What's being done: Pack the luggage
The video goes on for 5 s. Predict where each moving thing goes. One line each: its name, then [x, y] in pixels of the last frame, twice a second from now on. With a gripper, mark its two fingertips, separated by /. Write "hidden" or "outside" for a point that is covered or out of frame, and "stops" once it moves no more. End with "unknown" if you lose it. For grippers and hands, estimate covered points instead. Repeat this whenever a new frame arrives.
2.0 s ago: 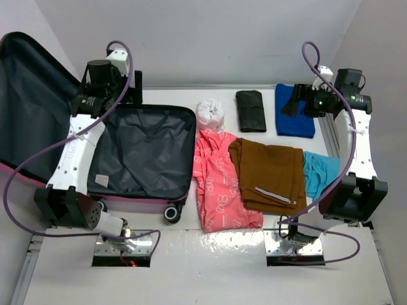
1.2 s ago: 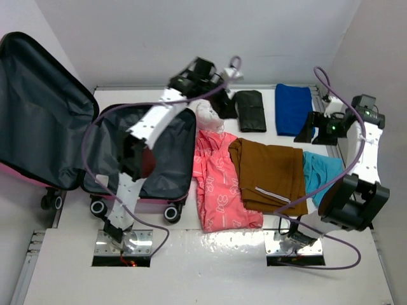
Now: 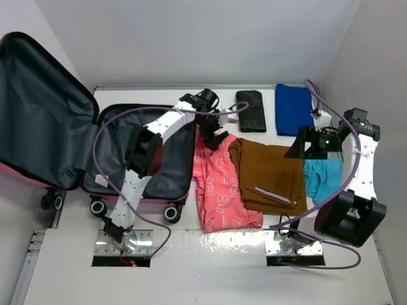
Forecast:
coral pink patterned garment: [222, 183] [222, 183] [223, 185] [220, 170] [208, 153] [185, 133] [166, 136] [152, 139] stops
robot's left gripper: [212, 135]/[216, 150] [213, 145]/[218, 159] [219, 155]/[219, 155] [218, 138]/[218, 138] [179, 117]/[179, 117] [132, 137]/[132, 137] [109, 142]/[109, 142] [107, 119]/[129, 113] [150, 95]/[170, 101] [133, 98]/[156, 102] [120, 101]/[144, 103]
robot's right gripper: [286, 156]/[300, 157] [284, 157]/[299, 158] [285, 157]/[298, 158] [278, 154]/[289, 153] [268, 156]/[278, 155] [264, 151]/[274, 150] [259, 147]/[269, 146] [257, 146]/[270, 144] [229, 117]/[243, 118] [212, 110]/[229, 114] [211, 109]/[220, 112]

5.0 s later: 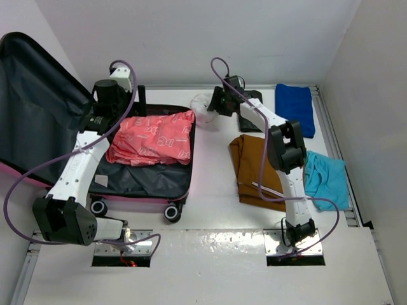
white drawstring bag: [205, 111] [216, 117] [199, 98] [149, 146] [132, 162] [120, 173] stops
robot's left gripper: [120, 101]/[144, 103] [116, 108]/[140, 109] [92, 114]/[116, 108] [64, 122]/[87, 111] [63, 127]/[86, 115] [66, 129]/[88, 118] [82, 118]/[104, 111] [183, 109]/[195, 123] [237, 125]/[241, 139] [225, 117]/[234, 127] [198, 100]/[212, 105]
robot's right gripper: [211, 109]/[220, 112] [227, 114]/[227, 114] [214, 92]/[214, 92] [156, 138]/[156, 138] [138, 163]/[138, 163] [126, 163]/[126, 163] [142, 145]/[152, 141] [250, 117]/[264, 119] [260, 180]/[266, 178] [259, 187]/[268, 179] [242, 170]/[259, 163]

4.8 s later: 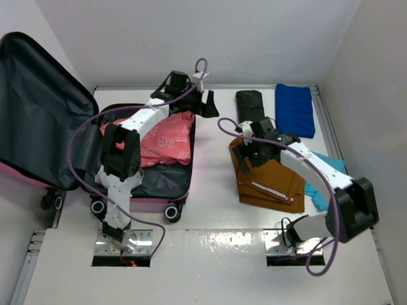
white drawstring bag: [119, 173] [119, 173] [119, 173] [119, 173] [119, 173] [119, 173] [119, 173] [115, 173] [111, 173] stops
folded brown trousers: [269, 173] [269, 173] [269, 173] [262, 169] [231, 150] [192, 131] [171, 132] [157, 142] [148, 151] stops
turquoise garment: [326, 180] [326, 180] [326, 180] [314, 180] [288, 176] [266, 170] stops
robot's left gripper: [206, 108]/[218, 114] [188, 87]/[204, 92] [161, 83]/[179, 86] [148, 83]/[167, 84] [130, 89]/[149, 88] [106, 98]/[125, 94] [86, 104]/[104, 97] [83, 106]/[101, 99] [106, 108]/[122, 106] [124, 105]/[144, 108] [120, 101]/[141, 102]
robot's right gripper: [242, 169]/[258, 160] [237, 166]/[256, 162] [239, 172]/[252, 169] [245, 169]/[246, 169] [224, 136]/[225, 136] [170, 115]/[172, 115] [147, 128]/[148, 128] [123, 144]/[130, 146] [156, 111]/[168, 114] [252, 133]/[272, 130] [263, 181]/[280, 171]

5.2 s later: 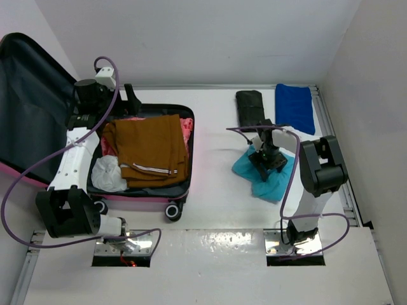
turquoise garment: [266, 171] [253, 164] [176, 124] [162, 167] stops
black leather pouch: [251, 111] [251, 111] [251, 111] [251, 111] [251, 111] [251, 111] [251, 111] [250, 112] [230, 117] [160, 121] [153, 132]
robot's left gripper: [118, 101]/[139, 102] [115, 101]/[136, 101] [108, 98]/[130, 98] [103, 102]/[125, 101] [104, 102]/[126, 101] [105, 98]/[127, 97] [103, 99]/[125, 97] [103, 99]/[125, 98] [103, 99]/[125, 98] [92, 98]/[114, 93] [82, 99]/[104, 93]
robot's right gripper: [266, 179]/[278, 172] [259, 164]/[260, 164] [184, 120]/[185, 119] [172, 175]/[172, 174] [180, 130]/[191, 117] [237, 104]/[256, 104] [242, 112]/[256, 112] [244, 116]/[247, 116] [232, 112]/[233, 111] [162, 128]/[163, 127] [164, 139]/[163, 132]

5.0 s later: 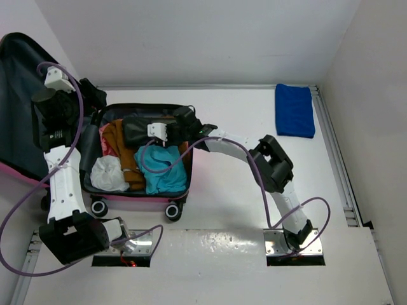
pink wheeled suitcase: [94, 133] [94, 133] [94, 133] [94, 133] [94, 133] [94, 133] [94, 133] [94, 133] [94, 133] [106, 138] [134, 149]
folded dark blue towel: [294, 111] [294, 111] [294, 111] [293, 112] [289, 113] [241, 124] [169, 138] [150, 141] [150, 140] [150, 140] hidden
robot's left gripper: [81, 98]/[103, 92] [89, 98]/[112, 94] [104, 96]/[127, 94] [100, 97]/[124, 95] [100, 98]/[124, 96] [94, 99]/[118, 97] [81, 104]/[104, 97] [25, 54]/[62, 53] outside/[2, 82] [18, 62]/[24, 64] [189, 40]/[207, 64]
robot's right gripper: [163, 137]/[163, 134] [184, 97]/[194, 82] [272, 105]/[288, 105] [280, 110]/[294, 112] [280, 116]/[287, 117] [240, 110]/[240, 110] [147, 133]/[147, 133] [142, 142]/[152, 143] [171, 96]/[180, 96] [193, 98]/[197, 99] [241, 89]/[248, 96]

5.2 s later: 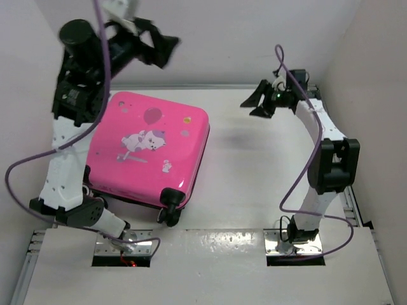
pink wheeled suitcase: [144, 152] [144, 153] [147, 152] [162, 144] [179, 130] [185, 120] [187, 118] [187, 128] stops
robot's left gripper: [149, 22]/[175, 37] [40, 105]/[60, 99] [75, 137]/[91, 135] [102, 110]/[117, 111] [128, 95]/[143, 94] [123, 138]/[137, 136] [127, 142]/[139, 137] [115, 142]/[128, 136] [100, 143]/[114, 135] [97, 139]/[111, 132] [89, 129]/[104, 123]
robot's right gripper: [242, 107]/[249, 114] [211, 155]/[217, 157] [202, 155]/[208, 158] [213, 140]/[219, 142] [234, 117]/[241, 120] [228, 90]/[234, 94] [228, 86]/[232, 89] [233, 93]/[242, 97] [259, 132]/[259, 132] [222, 192]/[222, 192] [218, 182]/[218, 182]

